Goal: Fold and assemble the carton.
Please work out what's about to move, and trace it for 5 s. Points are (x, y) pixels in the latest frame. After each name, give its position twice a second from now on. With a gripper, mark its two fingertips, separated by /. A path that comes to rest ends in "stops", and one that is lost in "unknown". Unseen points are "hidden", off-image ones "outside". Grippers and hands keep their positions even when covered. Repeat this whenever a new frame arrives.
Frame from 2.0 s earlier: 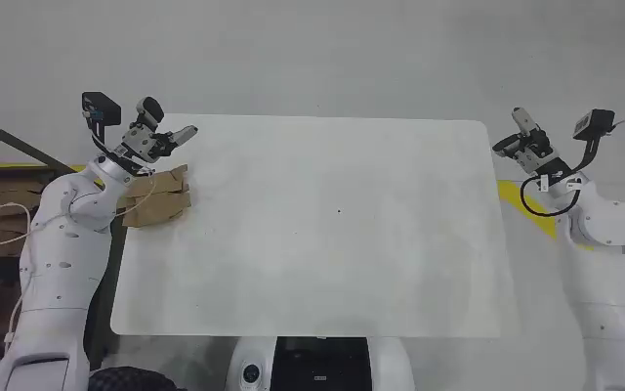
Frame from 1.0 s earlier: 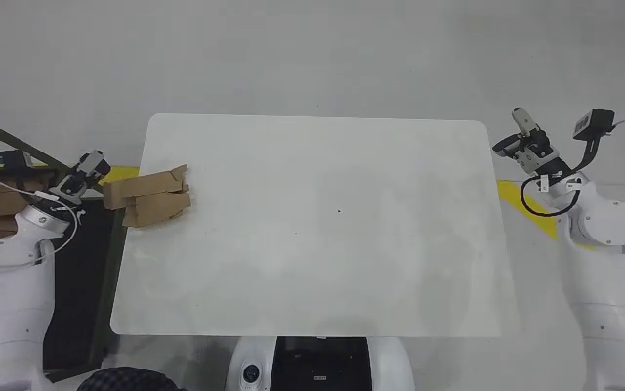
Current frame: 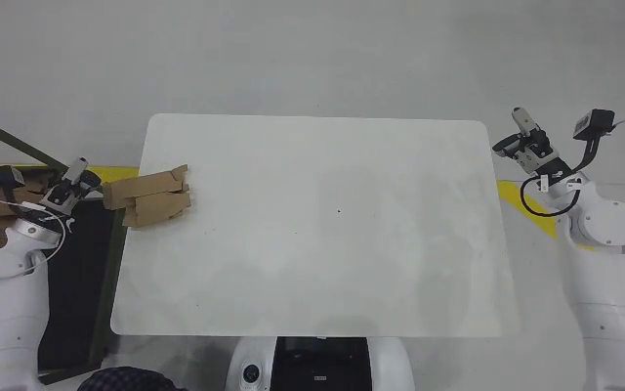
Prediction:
brown cardboard carton: (149, 195) (149, 195) (149, 195) (147, 190) (145, 185) (143, 180) (185, 182) (227, 184) (249, 183) stops
robot's left gripper: (91, 172)/(83, 159) (67, 202)/(60, 180) (93, 205)/(95, 182) (108, 199)/(112, 181) (112, 188)/(112, 188) (94, 162)/(94, 162) (113, 133)/(113, 133) (194, 148)/(194, 148) (221, 144)/(221, 143) stops

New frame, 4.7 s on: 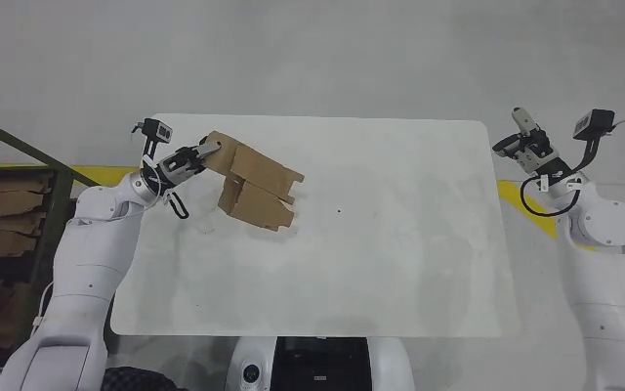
brown cardboard carton: (253, 182) (253, 182) (253, 182) (263, 181) (286, 179) (308, 176) (320, 190) stops
robot's left gripper: (221, 144)/(221, 143) (221, 144)/(221, 143) (221, 144)/(221, 143) (231, 143)/(231, 142) (269, 135)/(269, 134) (295, 127)/(295, 127) (315, 140)/(315, 140) stops
robot's right gripper: (519, 109)/(501, 135) (519, 109)/(501, 135) (519, 109)/(501, 135) (519, 109)/(501, 135) (519, 109)/(501, 135) (519, 109)/(501, 135) (519, 109)/(501, 135) (519, 109)/(501, 135) (480, 132)/(464, 155) (423, 175)/(410, 185) (382, 187)/(370, 199)

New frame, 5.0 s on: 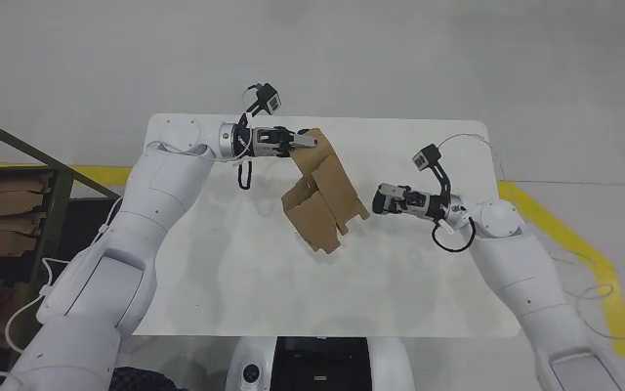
brown cardboard carton: (322, 193) (323, 194) (324, 197) (328, 199) (337, 192) (347, 172) (352, 152) (360, 141) (358, 143) (362, 137) (359, 153)
robot's left gripper: (317, 143)/(317, 143) (317, 143)/(317, 143) (317, 143)/(317, 143) (317, 143)/(317, 143) (312, 152)/(310, 132) (310, 153)/(307, 131) (310, 153)/(307, 131) (317, 164)/(317, 143) (326, 171)/(329, 149) (338, 161)/(339, 158) (329, 173)/(329, 173)
robot's right gripper: (382, 187)/(370, 199) (354, 198)/(346, 205) (359, 198)/(355, 201) (362, 202)/(362, 203) (368, 202)/(368, 203) (387, 178)/(387, 178) (386, 168)/(385, 168) (391, 158)/(391, 158) (385, 163)/(385, 164) (388, 159)/(388, 159) (420, 146)/(403, 165)

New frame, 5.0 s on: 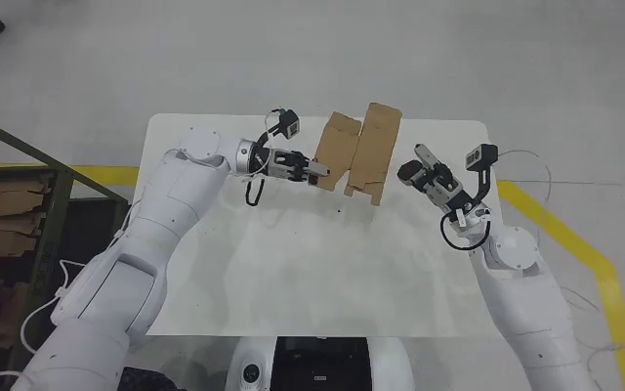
brown cardboard carton: (359, 153) (362, 184) (361, 205) (359, 206) (366, 198) (372, 189) (378, 181) (379, 178) (376, 183) (373, 187) (369, 188)
robot's left gripper: (329, 173)/(329, 173) (332, 203)/(332, 203) (324, 217)/(324, 217) (320, 218)/(320, 217) (310, 191)/(310, 171) (306, 177)/(301, 150) (312, 175)/(309, 147) (316, 175)/(311, 144) (319, 180)/(309, 143) (320, 178)/(308, 141) (321, 174)/(306, 138)
robot's right gripper: (420, 146)/(403, 165) (406, 164)/(390, 184) (397, 174)/(389, 185) (387, 184)/(386, 184) (400, 171)/(400, 171) (425, 162)/(425, 162) (416, 177)/(416, 177) (419, 176)/(419, 176) (410, 189)/(410, 189) (406, 193)/(406, 193) (400, 194)/(400, 195)

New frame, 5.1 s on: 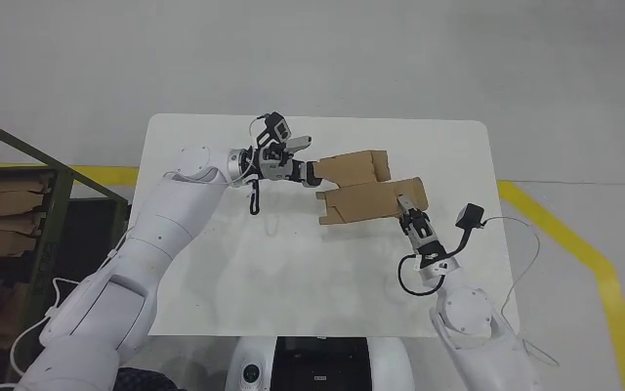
brown cardboard carton: (368, 188) (366, 188) (365, 188) (366, 187) (367, 186) (352, 190) (349, 204) (350, 220) (349, 227) (345, 231) (345, 232)
robot's left gripper: (322, 175)/(309, 139) (326, 177)/(318, 141) (329, 170)/(327, 147) (331, 167)/(332, 159) (334, 163)/(334, 163) (330, 163)/(330, 162) (331, 176)/(331, 175) (338, 192)/(339, 192) (337, 197)/(337, 197) (342, 202)/(342, 202) (340, 202)/(340, 202)
robot's right gripper: (400, 194)/(400, 194) (399, 194)/(399, 194) (398, 193)/(398, 194) (399, 192)/(399, 193) (401, 192)/(401, 193) (430, 181)/(418, 200) (429, 183)/(411, 201) (416, 211)/(389, 220) (404, 207)/(382, 215) (387, 210)/(372, 218) (390, 210)/(376, 217)

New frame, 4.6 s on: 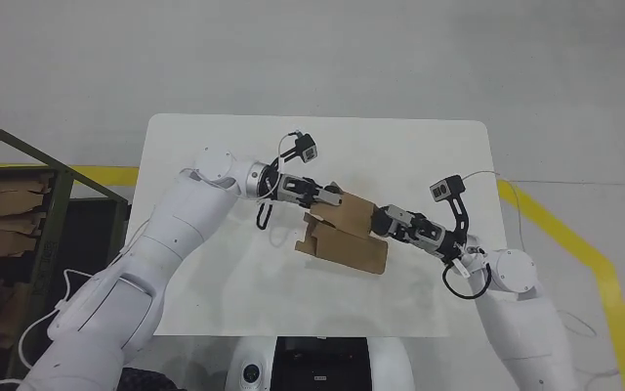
brown cardboard carton: (345, 232) (345, 232) (355, 235) (358, 237) (358, 237) (362, 228) (359, 227) (353, 232) (363, 220) (372, 201) (375, 191)
robot's left gripper: (341, 203)/(341, 202) (340, 202)/(340, 202) (339, 206)/(339, 206) (339, 209)/(339, 209) (339, 208)/(339, 206) (332, 208)/(327, 185) (335, 205)/(323, 182) (342, 211)/(333, 190) (339, 203)/(330, 179) (337, 206)/(325, 184) (342, 211)/(333, 190)
robot's right gripper: (389, 208)/(373, 217) (387, 212)/(373, 220) (374, 219)/(363, 225) (363, 221)/(359, 224) (361, 223)/(361, 223) (364, 216)/(364, 216) (361, 214)/(361, 214) (353, 217)/(353, 217) (362, 209)/(362, 209) (389, 177)/(389, 177) (379, 177)/(379, 177)

